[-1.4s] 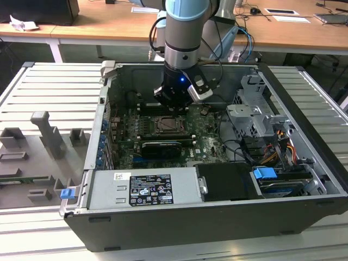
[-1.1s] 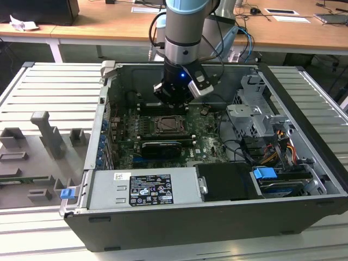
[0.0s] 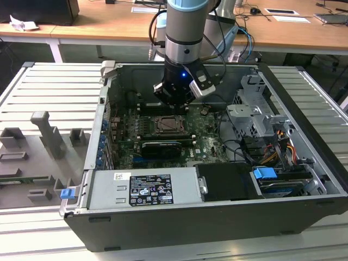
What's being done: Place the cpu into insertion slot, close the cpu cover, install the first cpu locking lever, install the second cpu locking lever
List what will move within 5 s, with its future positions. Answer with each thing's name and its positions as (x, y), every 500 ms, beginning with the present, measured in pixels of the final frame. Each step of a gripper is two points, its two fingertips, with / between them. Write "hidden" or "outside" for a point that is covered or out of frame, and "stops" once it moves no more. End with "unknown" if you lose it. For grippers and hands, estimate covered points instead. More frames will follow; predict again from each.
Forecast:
gripper: (176, 116)/(176, 116) (176, 117)/(176, 117) (176, 117)/(176, 117) (176, 118)/(176, 118) (177, 120)/(176, 120) (177, 119)/(177, 119) (177, 121)/(177, 121) (177, 124)/(177, 124) (177, 126)/(177, 126) stops

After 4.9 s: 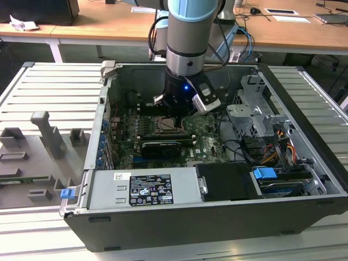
metal CPU locking lever: (167, 125) (167, 126) (167, 127) (166, 129) (166, 131) stops
gripper: (178, 128)/(177, 128) (177, 128)/(177, 128) (169, 129)/(168, 129) (164, 133)/(164, 133) (162, 134)/(162, 134) (158, 134)/(158, 134) (156, 135)/(156, 135) stops

